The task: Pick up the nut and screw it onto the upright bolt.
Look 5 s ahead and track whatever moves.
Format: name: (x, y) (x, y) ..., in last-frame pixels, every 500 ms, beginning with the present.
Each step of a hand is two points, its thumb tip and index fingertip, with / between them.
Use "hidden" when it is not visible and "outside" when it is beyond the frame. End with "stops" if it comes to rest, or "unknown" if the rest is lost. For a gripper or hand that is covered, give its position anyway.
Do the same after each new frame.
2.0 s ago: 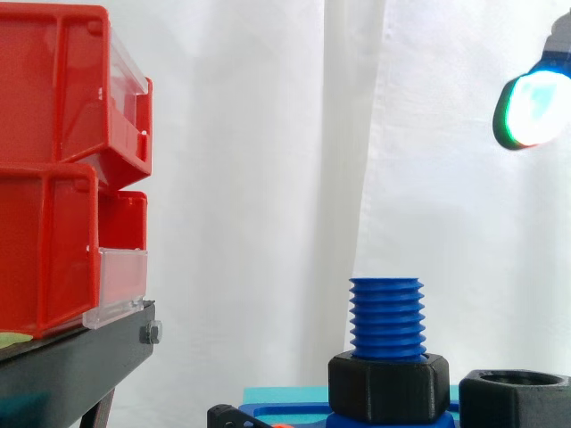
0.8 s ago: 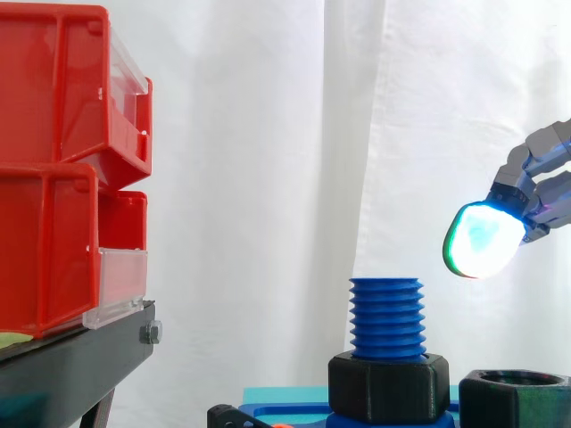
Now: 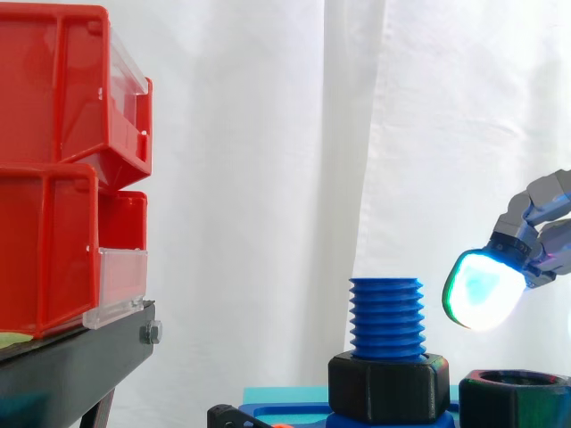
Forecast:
black hex nut: (519, 404) (519, 404) (519, 404) (519, 404) (519, 404) (533, 388) (547, 372) (506, 255) (452, 140) (406, 147) (397, 188)
robot hand: (569, 332)/(469, 318) (569, 358)/(476, 337) (568, 379)/(476, 353) (563, 397)/(478, 371) (558, 414)/(482, 390) (564, 383)/(500, 381) (569, 353)/(517, 372) (532, 228)/(473, 273) (482, 109)/(414, 177) (441, 118)/(367, 183) (430, 163)/(360, 218)

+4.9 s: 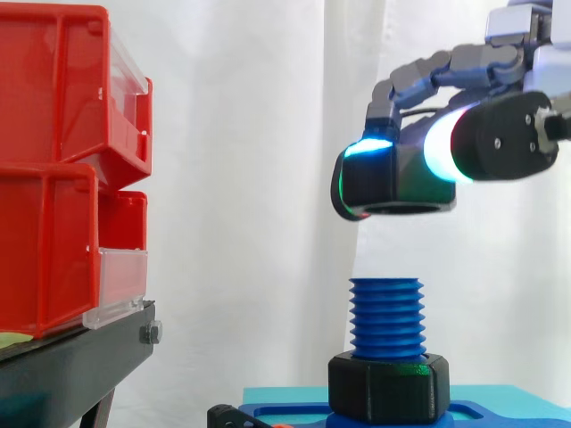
black hex nut: (399, 179) (390, 217) (388, 226) (383, 249) (380, 255) (384, 259) (381, 259) (382, 261) (384, 261) (385, 261) (386, 274)
robot hand: (433, 153)/(361, 210) (423, 196)/(355, 242) (421, 206)/(354, 250) (416, 230)/(349, 270) (413, 234)/(347, 274) (414, 232)/(346, 272) (412, 234)/(344, 274) (413, 238)/(348, 282) (415, 238)/(348, 283) (418, 238)/(348, 284) (425, 259)/(351, 297)

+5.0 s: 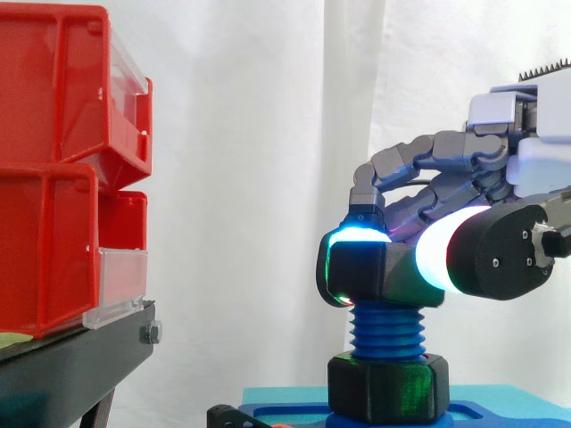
robot hand: (425, 259)/(351, 297) (428, 260)/(355, 310) (426, 253)/(348, 304) (408, 209)/(317, 277) (392, 129)/(296, 233) (383, 72)/(283, 206) (386, 68)/(287, 215) (392, 94)/(302, 242) (397, 116)/(313, 261) (394, 124)/(326, 267) (388, 140)/(344, 273)

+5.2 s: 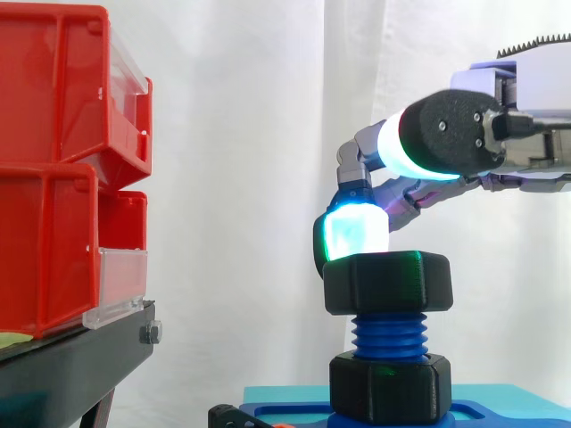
robot hand: (386, 147)/(352, 276) (380, 137)/(341, 262) (373, 126)/(330, 248) (367, 116)/(319, 235) (377, 98)/(297, 223) (387, 80)/(275, 212) (398, 86)/(270, 219) (409, 109)/(276, 237) (422, 133)/(285, 259) (428, 148)/(294, 268) (427, 163)/(302, 274)

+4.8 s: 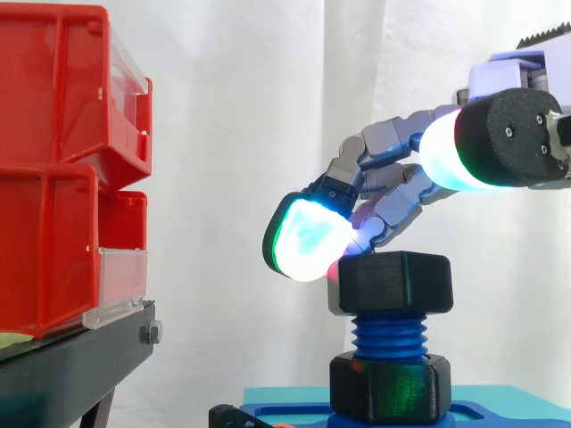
robot hand: (428, 155)/(297, 271) (426, 176)/(310, 279) (417, 160)/(347, 283) (399, 97)/(327, 225) (397, 56)/(307, 198) (388, 107)/(283, 241) (378, 143)/(273, 268) (374, 134)/(274, 264) (372, 133)/(278, 263) (380, 132)/(284, 262) (396, 162)/(301, 285)

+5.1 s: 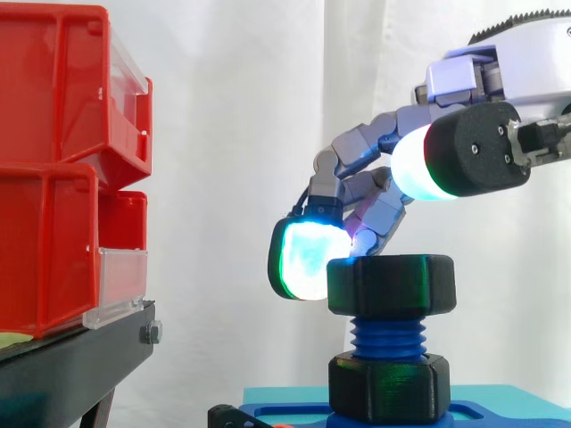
robot hand: (400, 169)/(305, 291) (407, 183)/(336, 294) (413, 191)/(368, 292) (412, 178)/(409, 274) (399, 108)/(378, 229) (369, 103)/(304, 224) (359, 143)/(260, 250) (368, 156)/(253, 257) (381, 168)/(265, 272) (394, 180)/(276, 286) (410, 203)/(294, 301)

